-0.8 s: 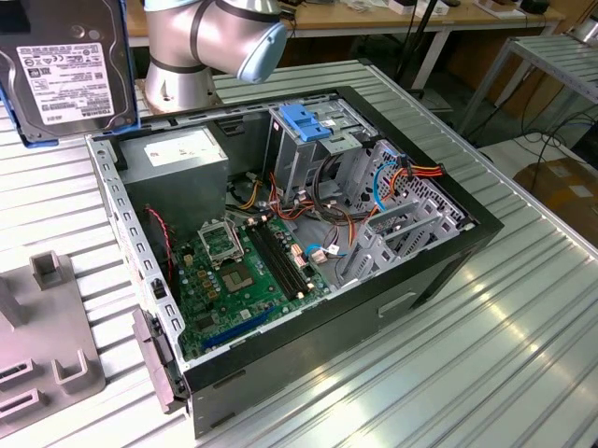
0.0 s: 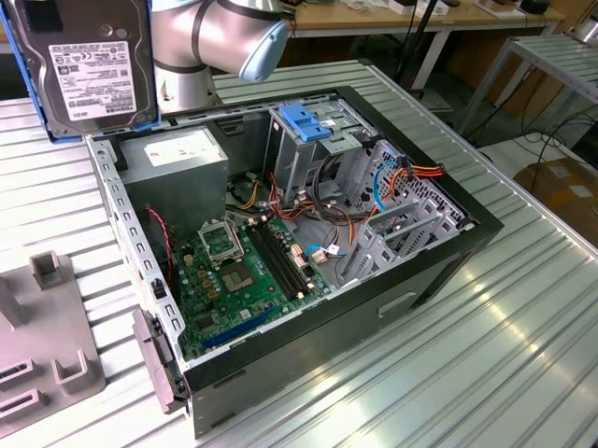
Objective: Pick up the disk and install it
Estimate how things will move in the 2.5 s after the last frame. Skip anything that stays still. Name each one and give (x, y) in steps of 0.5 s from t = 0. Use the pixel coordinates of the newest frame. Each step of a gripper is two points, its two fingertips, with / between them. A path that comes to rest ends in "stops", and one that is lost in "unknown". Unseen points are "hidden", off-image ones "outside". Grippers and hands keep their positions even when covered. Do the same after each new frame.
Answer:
hard disk in blue caddy: (86, 59) (102, 57) (119, 55) (129, 59) (140, 63) (150, 66)
gripper: (48, 17)/(54, 33) (67, 17)/(75, 32) (86, 16)/(94, 31) (100, 19)/(109, 34) (107, 23)/(116, 38) (115, 29)/(125, 44)

